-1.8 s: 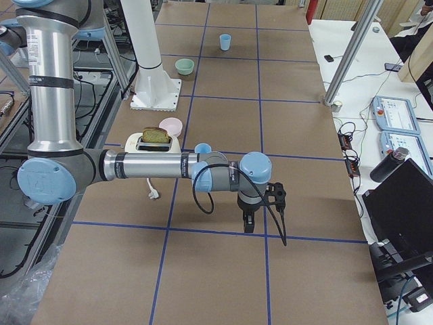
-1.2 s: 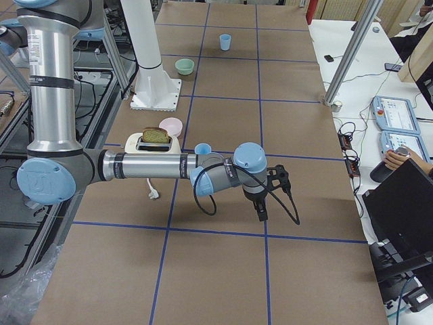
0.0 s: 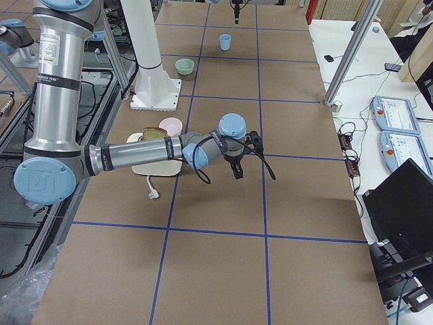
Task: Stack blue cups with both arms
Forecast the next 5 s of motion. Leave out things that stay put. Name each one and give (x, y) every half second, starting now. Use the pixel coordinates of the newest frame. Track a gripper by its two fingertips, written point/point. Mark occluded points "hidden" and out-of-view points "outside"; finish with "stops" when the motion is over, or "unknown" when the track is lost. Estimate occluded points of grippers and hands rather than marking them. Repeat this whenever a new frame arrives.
light blue cup: (225, 42) (225, 42) (225, 42) (225, 42) (226, 42) (226, 42) (226, 42) (228, 41) (231, 47) (236, 55) (241, 64)
left gripper: (239, 179)/(238, 176) (236, 174)/(235, 172) (233, 170)/(231, 167) (229, 165)/(228, 163) (229, 164)/(227, 162) (228, 163)/(226, 161) (227, 162)/(226, 160) (227, 162)/(225, 160) (225, 162)/(224, 160) (222, 162)/(221, 160) (220, 162)/(218, 160)
right gripper: (237, 24)/(237, 22) (233, 28)/(234, 26) (230, 33)/(230, 31) (227, 37)/(227, 35) (227, 38)/(227, 35) (227, 38)/(227, 36) (227, 38)/(227, 36) (228, 37)/(228, 35) (232, 43)/(232, 41) (236, 51)/(236, 49) (239, 58)/(241, 57)

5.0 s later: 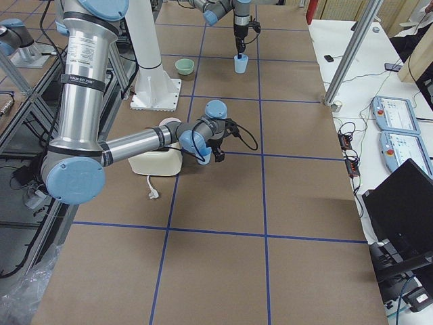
light blue cup: (241, 64) (239, 70) (237, 76) (236, 81) (237, 85) (237, 89) stops
light blue cup: (203, 154) (203, 154) (203, 154) (203, 154) (203, 153) (202, 153) (202, 152) (205, 147) (216, 126) (228, 106) (233, 93)
left gripper: (220, 162)/(219, 160) (217, 162)/(215, 159) (213, 161)/(212, 159) (211, 160)/(210, 158) (210, 159)/(208, 157) (209, 158)/(207, 156) (210, 158)/(208, 156) (213, 152)/(211, 150) (224, 131)/(222, 129) (234, 109)/(232, 107) (239, 96)/(237, 94)
right gripper: (239, 58)/(241, 57) (238, 64)/(239, 63) (236, 71)/(238, 69) (235, 76)/(237, 74) (236, 80)/(238, 78) (237, 83)/(238, 81) (237, 84)/(239, 82) (237, 84)/(239, 82) outside outside outside

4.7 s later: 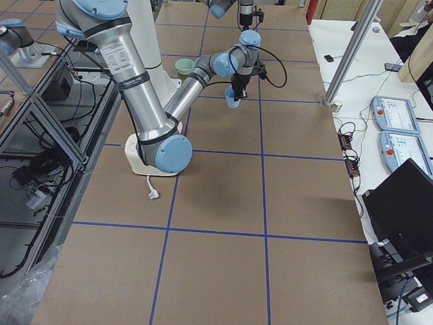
light blue cup: (233, 97) (233, 90) (234, 83) (234, 80) (236, 83) (236, 86) (236, 88) stops
left gripper: (239, 100)/(237, 97) (239, 93)/(237, 91) (239, 85)/(237, 84) (239, 82)/(237, 80) (242, 85)/(241, 84) (252, 92)/(251, 90) (262, 98)/(262, 96) (273, 112)/(273, 110) (286, 150)/(287, 147) (286, 182)/(288, 180) (264, 205)/(266, 202)

